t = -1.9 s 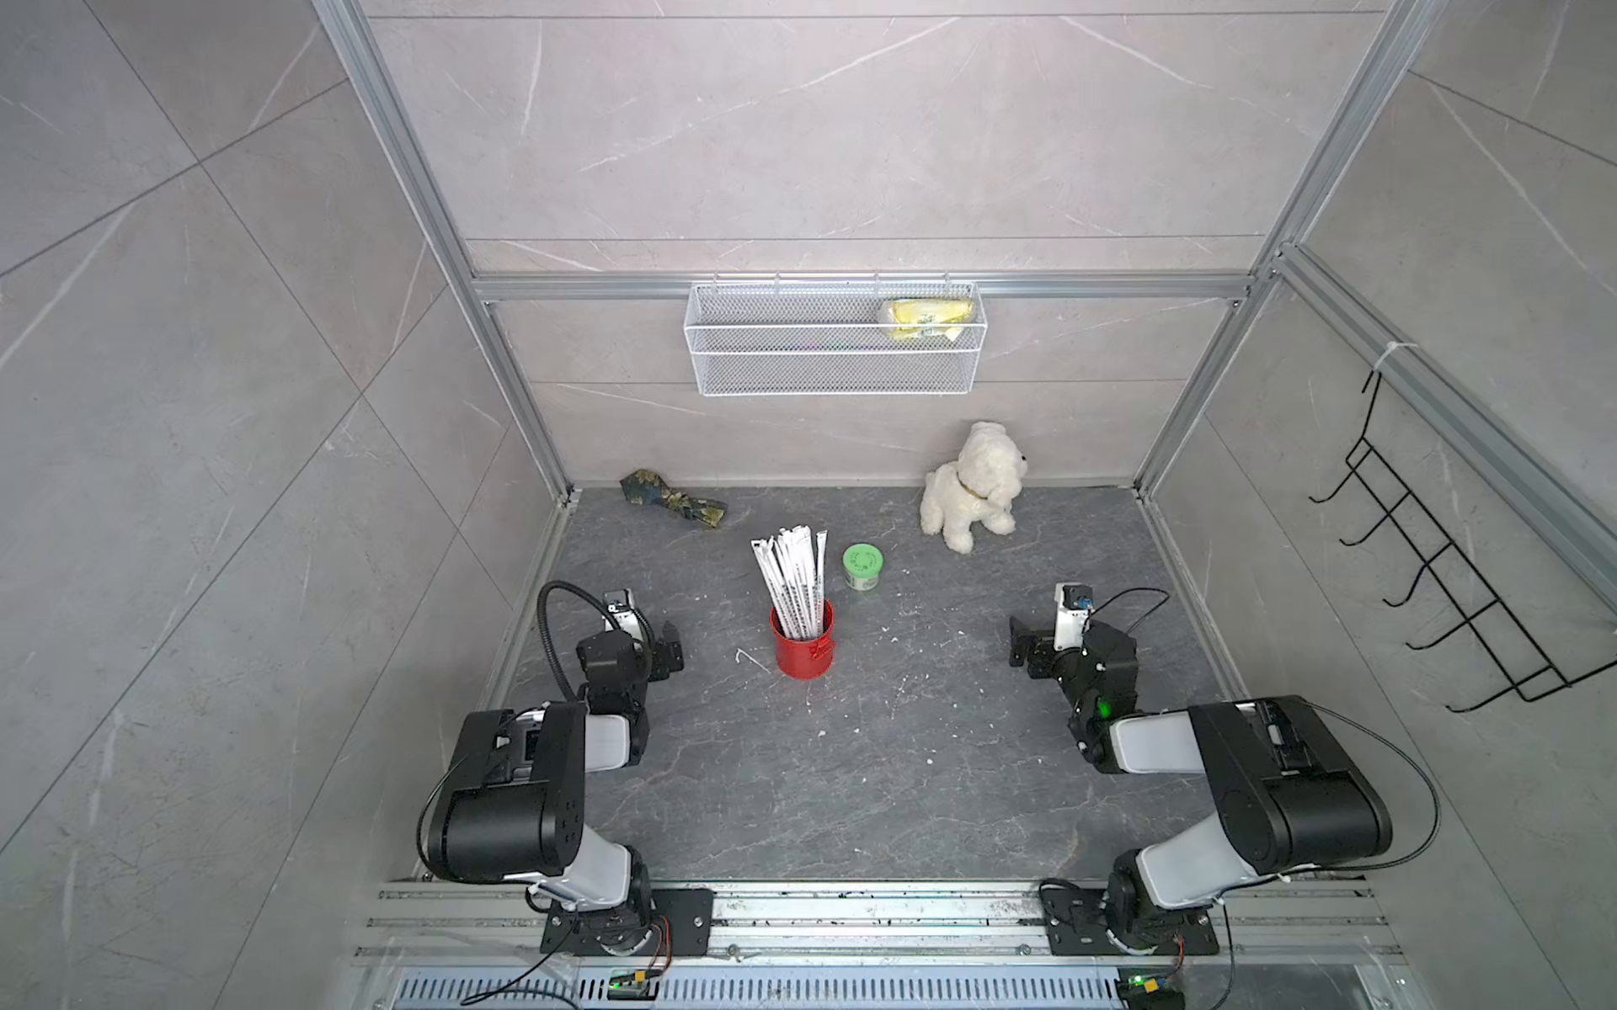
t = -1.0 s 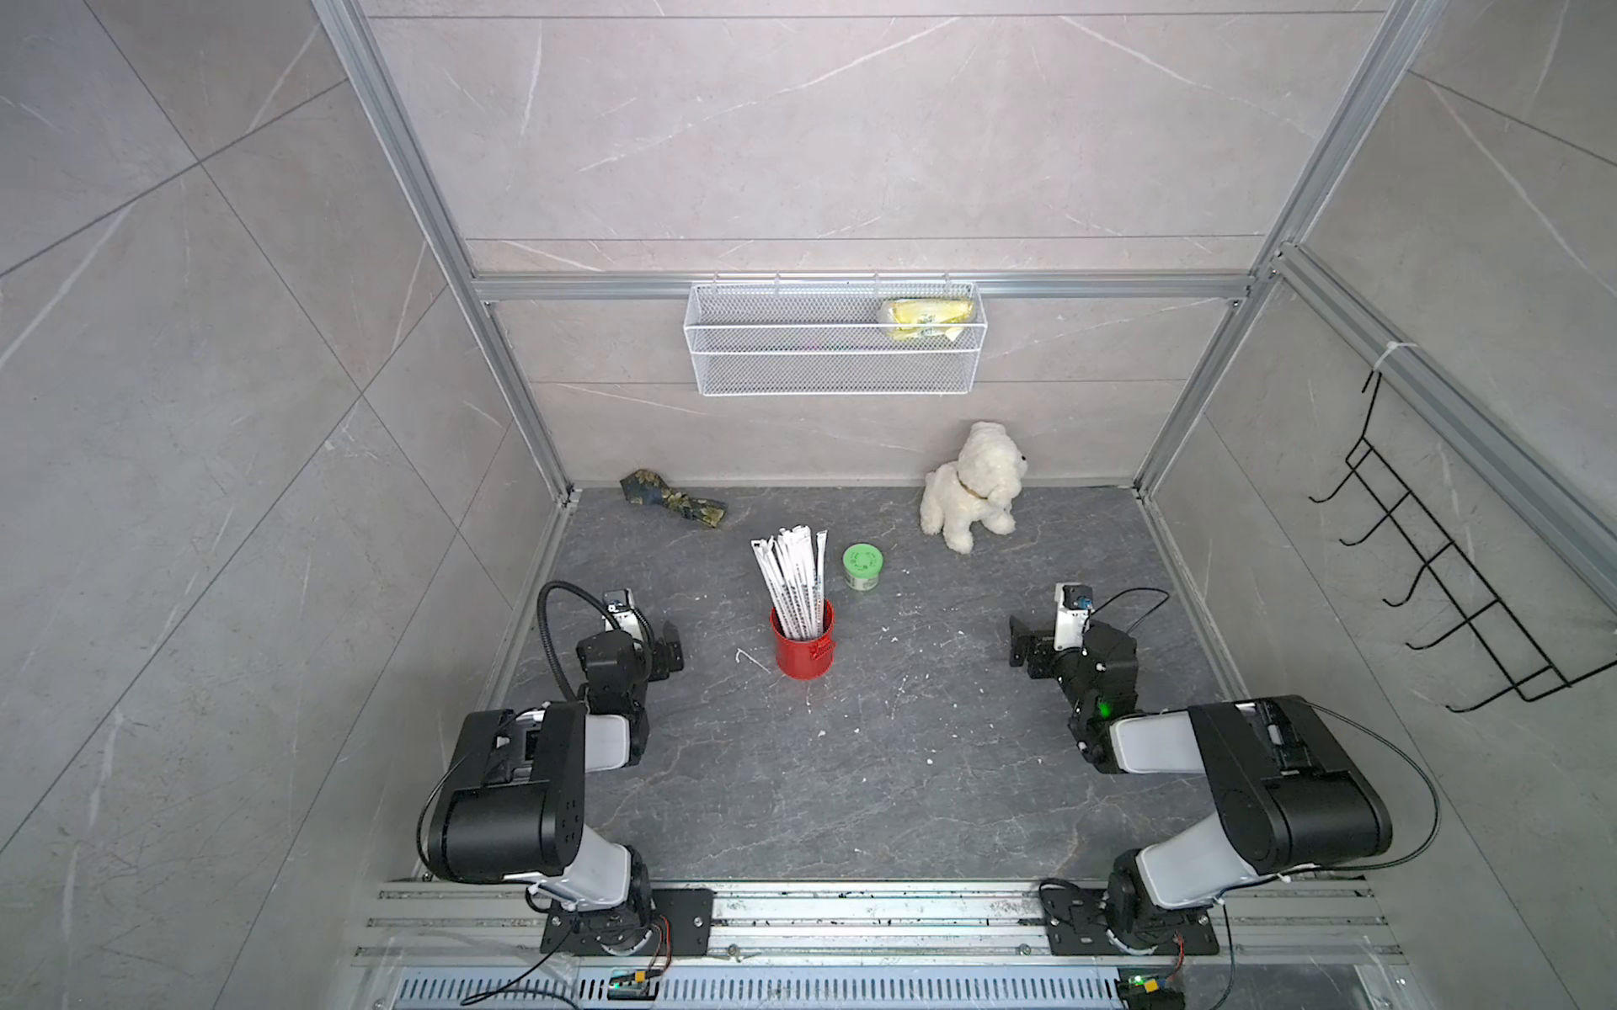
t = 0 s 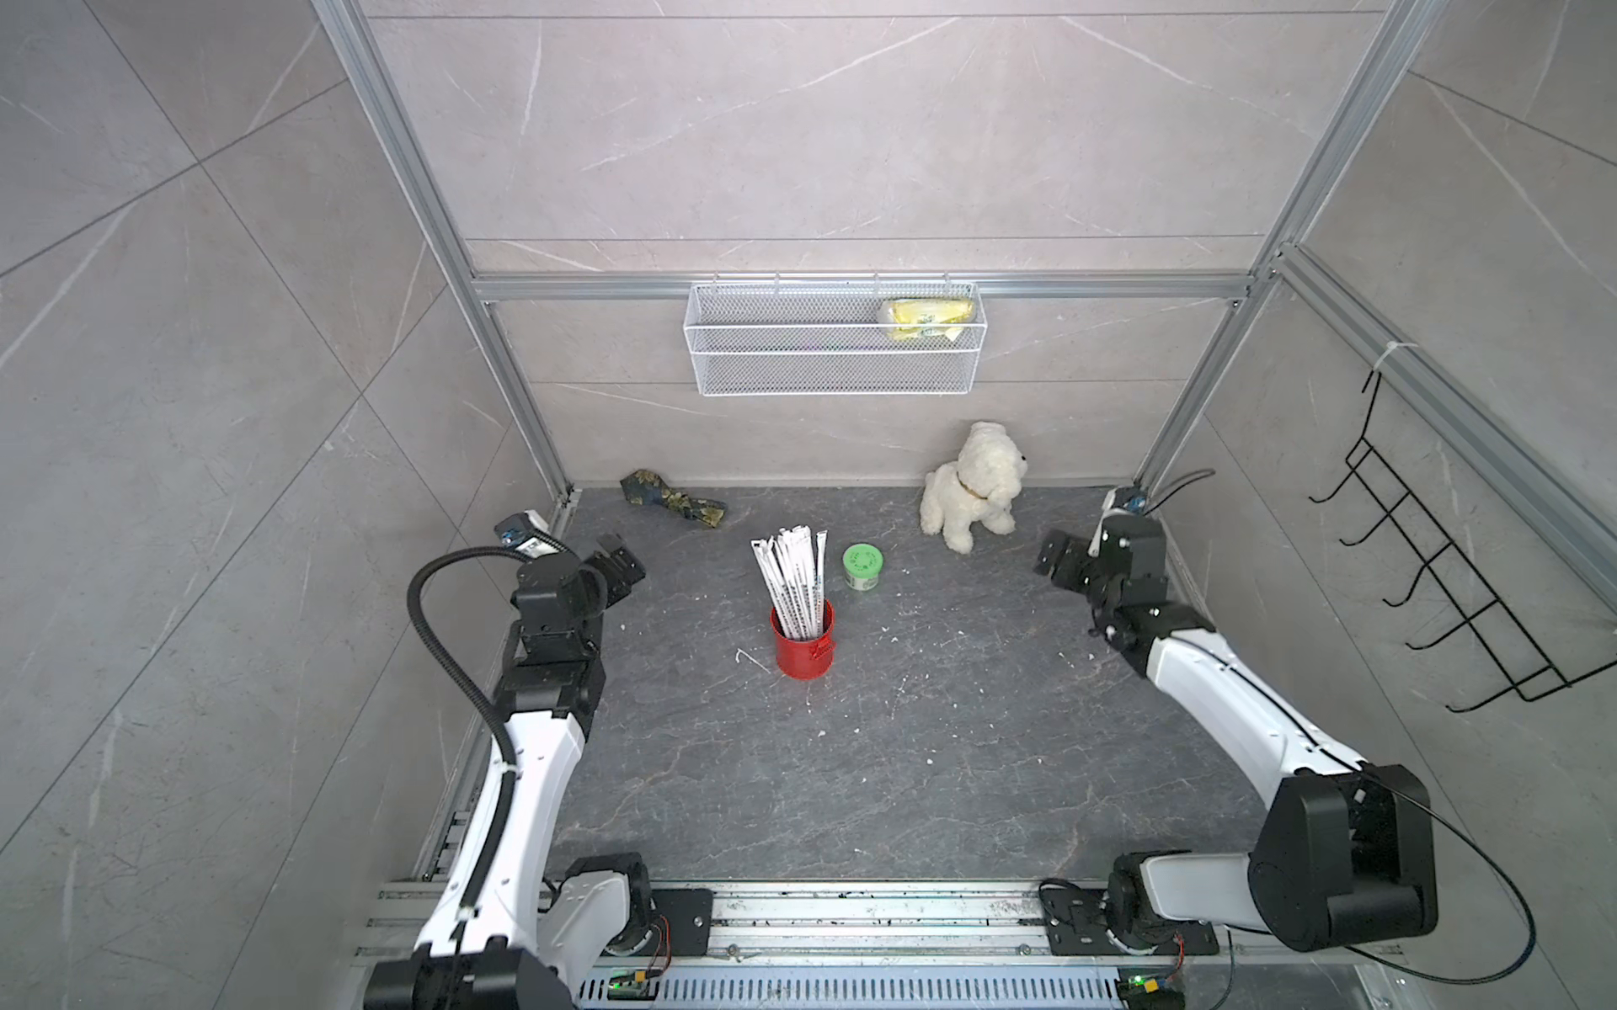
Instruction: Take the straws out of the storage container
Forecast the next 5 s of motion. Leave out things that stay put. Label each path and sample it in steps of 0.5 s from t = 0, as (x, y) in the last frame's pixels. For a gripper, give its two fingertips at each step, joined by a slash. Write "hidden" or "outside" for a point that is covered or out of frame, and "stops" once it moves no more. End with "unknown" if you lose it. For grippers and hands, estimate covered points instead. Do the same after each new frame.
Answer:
robot's left gripper: (554, 572)/(612, 534) (578, 608)/(637, 570) (615, 629)/(676, 599) (665, 635)/(727, 617) (687, 635)/(740, 622) (695, 636)/(747, 623) stops
robot's right gripper: (1047, 536)/(1110, 556) (1028, 602)/(1097, 622) (971, 609)/(1043, 607) (879, 646)/(940, 627) (839, 613)/(864, 605) (814, 601)/(838, 594) (817, 592)/(835, 587) (819, 586)/(836, 582) (816, 589)/(830, 586) stops

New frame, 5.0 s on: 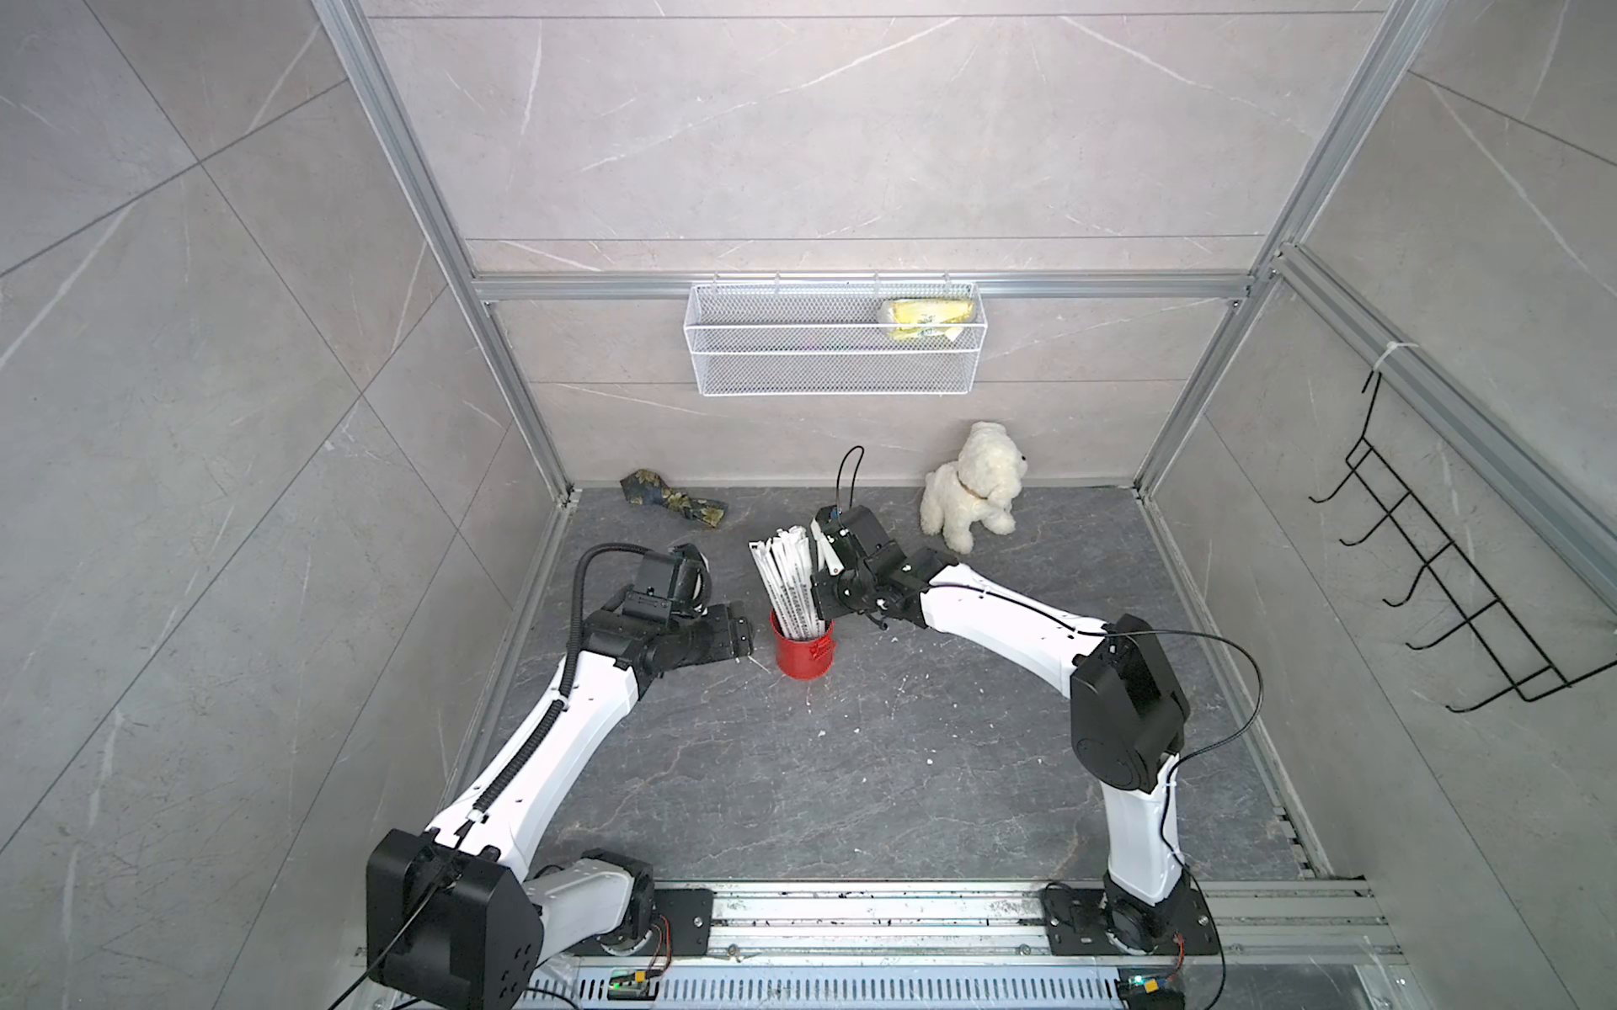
white paper-wrapped straw: (819, 596) (822, 587) (833, 567) (864, 549) (896, 604) (914, 684) stops
robot's right gripper: (818, 591)/(821, 590) (821, 581)/(824, 580) (831, 560)/(834, 559) (864, 541)/(868, 540) (888, 592)/(893, 590) (906, 662)/(912, 660) (899, 670)/(907, 669) (899, 670)/(910, 669) (898, 661)/(913, 660) (844, 613)/(859, 609) (807, 597)/(825, 592)

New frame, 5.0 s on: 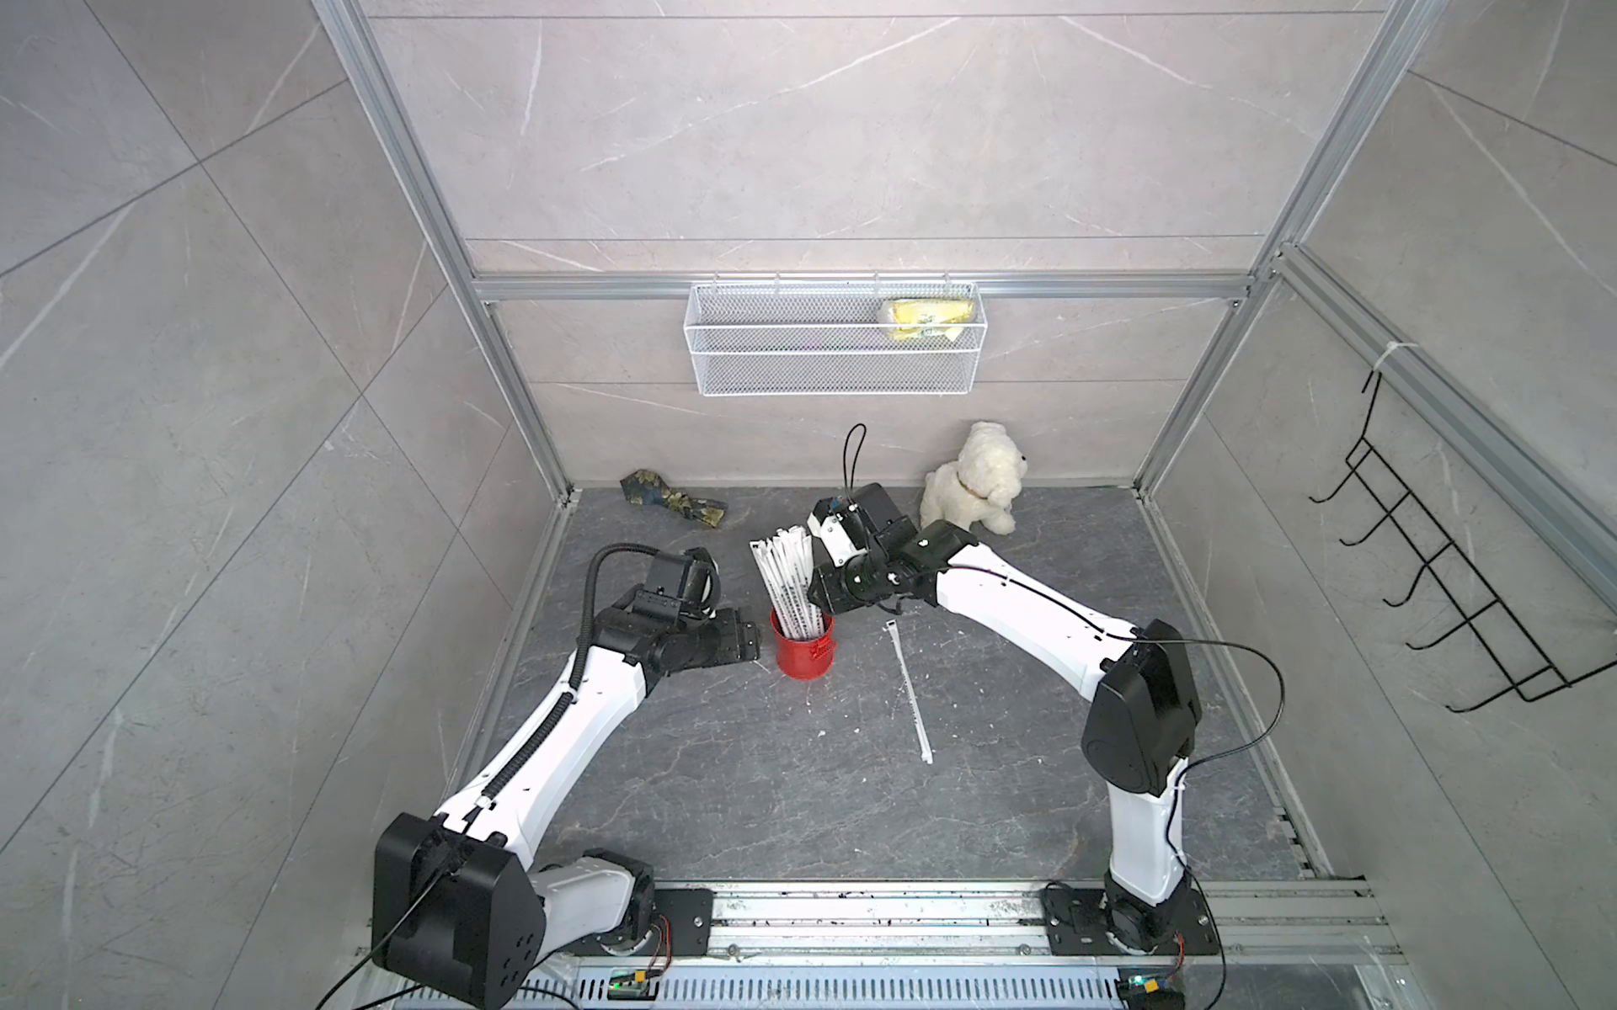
white paper-wrapped straw: (811, 593) (811, 593) (811, 593) (812, 591) (815, 586) (819, 581) (829, 563) (849, 525) (870, 578) (897, 632) (935, 672)
robot's right gripper: (808, 597)/(826, 592) (799, 592)/(817, 586) (801, 585)/(813, 582) (803, 589)/(812, 586) (808, 592)/(815, 590) (817, 576)/(824, 574) (825, 567)/(832, 564) (848, 516)/(855, 513) (869, 548)/(876, 545) (890, 624)/(897, 621) (928, 656)/(936, 654)

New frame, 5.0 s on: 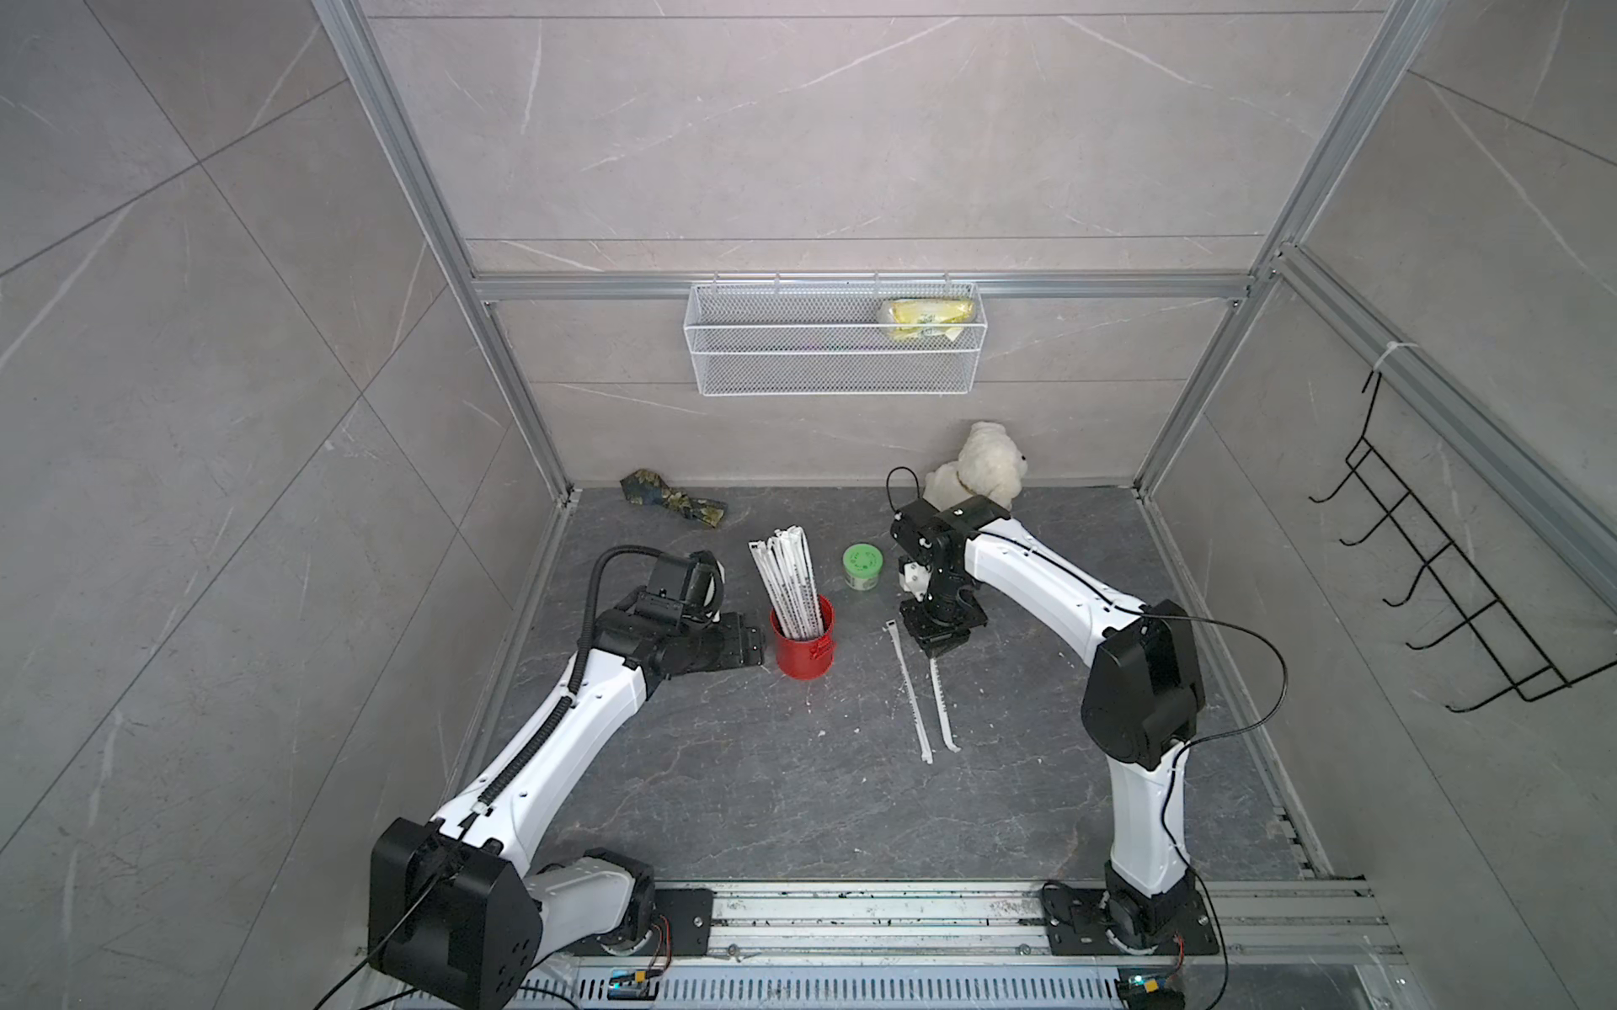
robot's right gripper: (928, 656)/(936, 654) (922, 666)/(931, 664) (923, 670)/(934, 668) (918, 665)/(935, 662) (877, 610)/(902, 605) (825, 598)/(848, 590) (812, 588)/(831, 582) (809, 588)/(824, 584) (808, 588)/(819, 585) (811, 590)/(817, 588) (819, 596)/(824, 594)

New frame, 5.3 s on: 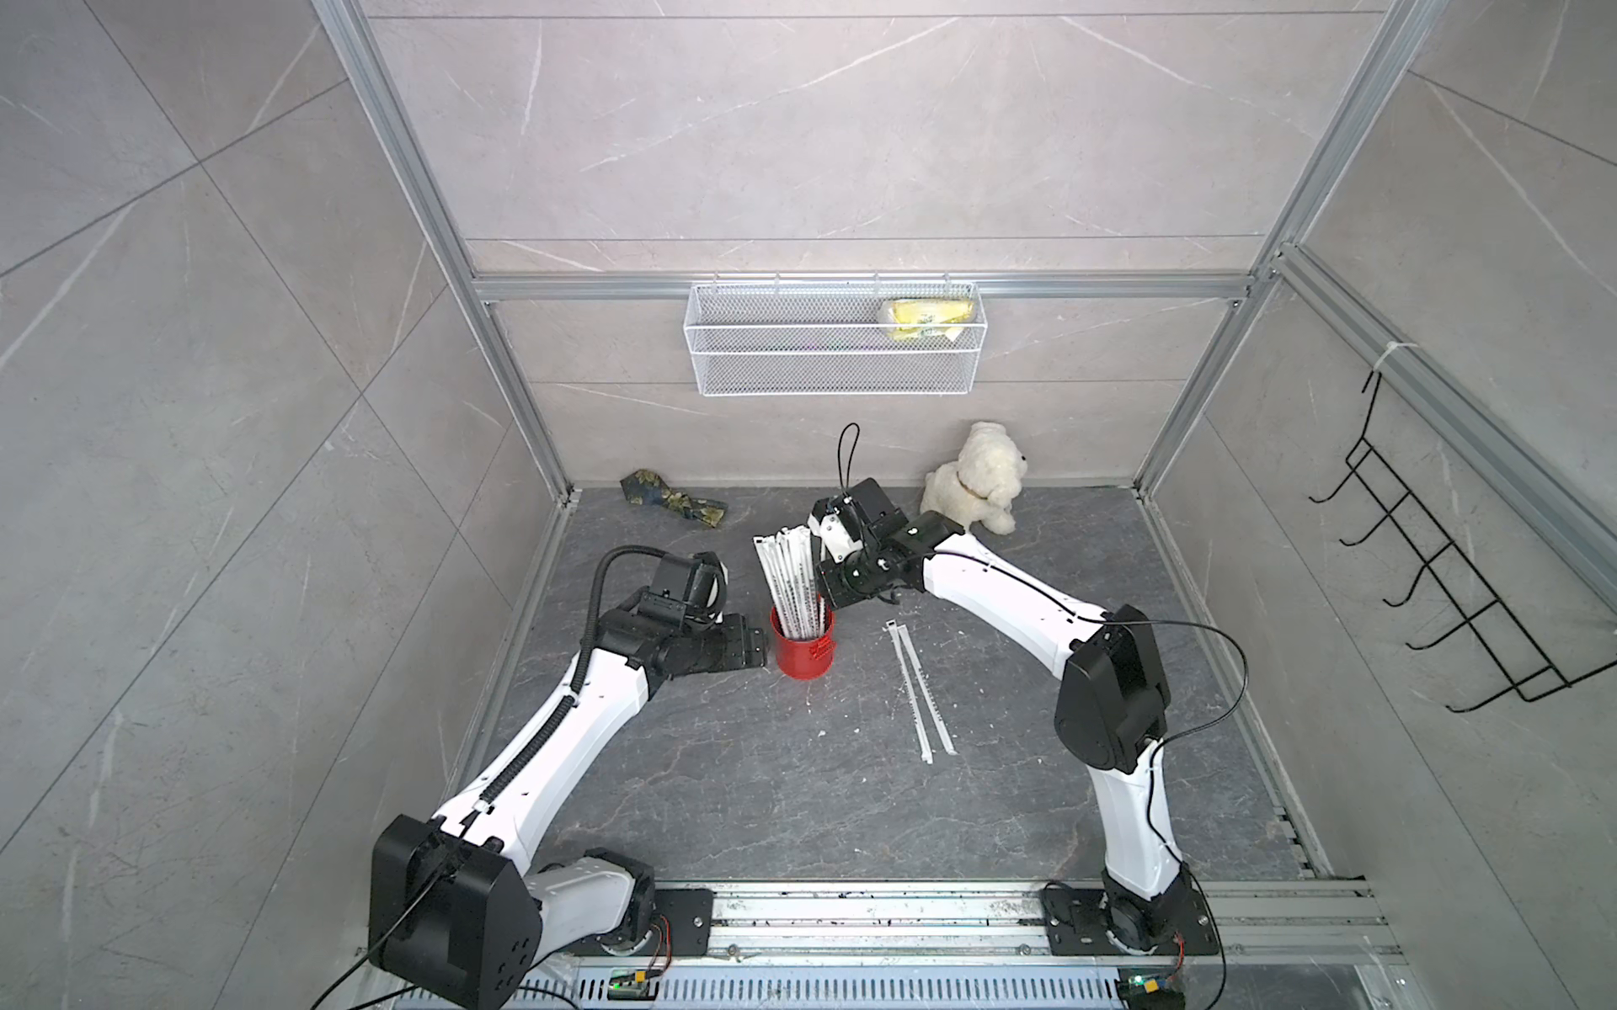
white paper-wrapped straw: (816, 591) (821, 581) (836, 561) (869, 553) (910, 626) (953, 671) (947, 689) stops
robot's right gripper: (820, 593)/(825, 591) (822, 581)/(828, 579) (836, 559)/(842, 556) (867, 560)/(873, 557) (907, 612)/(914, 609) (950, 659)/(957, 657) (943, 668)/(951, 666) (917, 658)/(934, 654) (832, 606)/(849, 601) (814, 598)/(827, 593) (806, 594)/(818, 590)

